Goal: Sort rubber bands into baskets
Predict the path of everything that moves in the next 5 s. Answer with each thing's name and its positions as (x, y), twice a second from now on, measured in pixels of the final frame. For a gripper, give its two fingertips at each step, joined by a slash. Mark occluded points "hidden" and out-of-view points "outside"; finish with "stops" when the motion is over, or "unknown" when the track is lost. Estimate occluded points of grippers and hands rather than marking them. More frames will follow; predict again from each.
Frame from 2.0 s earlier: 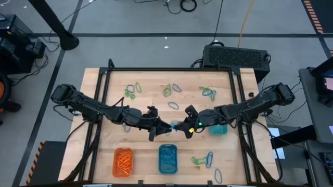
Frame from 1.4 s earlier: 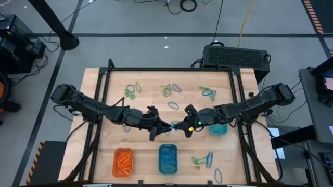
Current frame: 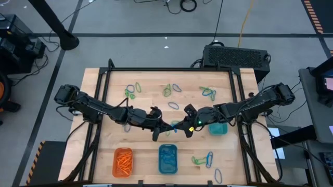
blue rubber band: (174, 128) (172, 131) (165, 146) (165, 157) (168, 155) (168, 155) (168, 156) (168, 157) (168, 157) hidden hidden
blue rubber band: (218, 176) (218, 176) (218, 176) (218, 176) (218, 176) hidden hidden hidden hidden (181, 149) (180, 149)
robot's left gripper: (174, 128)/(174, 128) (172, 131)/(172, 132) (162, 148)/(162, 148) (167, 162)/(167, 162) (168, 153)/(168, 153) (168, 154)/(168, 154) (167, 152)/(167, 155) (168, 148)/(168, 155) (174, 146)/(172, 153) (182, 151)/(180, 156) (182, 151)/(180, 156)
robot's right gripper: (173, 127)/(173, 127) (174, 132)/(175, 129) (178, 141)/(179, 137) (190, 157)/(193, 156) (216, 171)/(219, 168) (217, 173)/(221, 170) (216, 175)/(220, 171) (217, 175)/(217, 175) (204, 167)/(204, 167) (183, 150)/(183, 150) (180, 148)/(180, 148)

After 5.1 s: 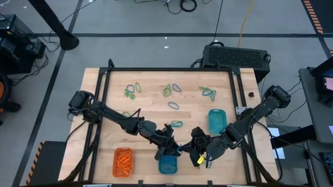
blue rubber band: (180, 150) (179, 151) (175, 152) (170, 153) stops
robot's left gripper: (182, 151)/(181, 156) (181, 153)/(181, 153) (174, 160)/(174, 160) (169, 155)/(169, 155) (170, 154)/(170, 155) (169, 151)/(169, 154) (137, 127)/(138, 130) (127, 128)/(129, 130) (128, 127)/(130, 129) (130, 126)/(132, 128) (132, 127)/(132, 127)
robot's right gripper: (180, 148)/(180, 148) (180, 151)/(180, 151) (184, 157)/(185, 153) (193, 156)/(195, 151) (193, 156)/(195, 151) (193, 156)/(195, 151) (192, 154)/(194, 150) stops

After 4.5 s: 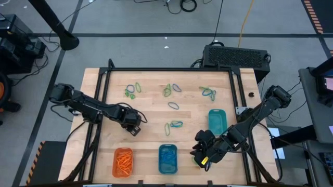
blue rubber band: hidden hidden hidden (164, 152) (167, 158) stops
robot's left gripper: (130, 126)/(132, 128) (132, 127)/(132, 127) (156, 138)/(156, 138) (166, 154)/(166, 154) (168, 164)/(168, 164) (167, 156)/(168, 158) (163, 153)/(165, 156) (170, 128)/(171, 132) (170, 99)/(170, 102) (172, 102)/(173, 106) (178, 107)/(178, 110)
robot's right gripper: (191, 153)/(193, 149) (191, 153)/(193, 149) (191, 153)/(193, 149) (191, 153)/(193, 149) (191, 154)/(193, 149) (193, 156)/(194, 151) (195, 159)/(196, 154) (192, 154)/(193, 149) (195, 115)/(199, 113) (196, 105)/(201, 104) (197, 108)/(201, 106)

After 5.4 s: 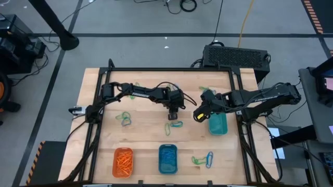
robot's left gripper: (175, 108)/(175, 111) (176, 109)/(176, 109) (172, 127)/(172, 127) (169, 153)/(169, 153) (169, 158)/(169, 158) (166, 153)/(166, 155) (169, 149)/(169, 154) (169, 133)/(168, 139) (158, 116)/(157, 121) (154, 109)/(154, 114) (154, 105)/(155, 110)
robot's right gripper: (197, 109)/(201, 107) (198, 111)/(201, 107) (199, 113)/(202, 109) (197, 113)/(199, 108) (194, 114)/(196, 109) (194, 114)/(196, 110) (195, 114)/(197, 110) (196, 99)/(199, 95) (199, 96)/(202, 92) (202, 95)/(204, 91) (203, 98)/(205, 96)

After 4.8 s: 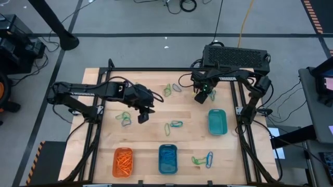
blue rubber band: hidden hidden hidden (189, 103) (180, 104) (178, 105) (178, 106) (177, 106) stops
robot's left gripper: (154, 107)/(155, 112) (155, 105)/(156, 109) (165, 107)/(165, 111) (175, 102)/(176, 106) (177, 101)/(177, 105) (177, 101)/(177, 106) (176, 103)/(177, 107) (174, 105)/(173, 110) (174, 101)/(174, 106) (176, 103)/(176, 108) (176, 105)/(176, 105)
robot's right gripper: (203, 98)/(205, 95) (203, 96)/(203, 96) (194, 98)/(194, 98) (186, 102)/(186, 102) (178, 102)/(178, 102) (173, 102)/(173, 102) (173, 104)/(173, 104) (175, 104)/(175, 104) (174, 102)/(174, 102) (171, 101)/(171, 101) (171, 101)/(171, 101)

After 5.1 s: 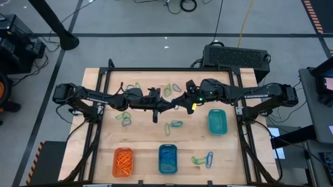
blue rubber band: (175, 105) (166, 131) (167, 141) (167, 151) (168, 162) (168, 165) stops
robot's left gripper: (175, 106)/(175, 106) (167, 132)/(167, 132) (166, 153)/(166, 154) (168, 158)/(168, 159) (165, 161)/(164, 164) (163, 158)/(160, 164) (158, 148)/(156, 155) (157, 147)/(155, 153) (157, 146)/(155, 153) (158, 134)/(156, 141) (163, 136)/(161, 143)
robot's right gripper: (171, 102)/(171, 101) (184, 126)/(184, 124) (196, 138)/(196, 133) (203, 144)/(201, 139) (209, 150)/(207, 144) (210, 150)/(209, 145) (211, 154)/(210, 148) (211, 156)/(209, 151) (211, 155)/(211, 155) (210, 153)/(210, 153) (210, 158)/(210, 158)

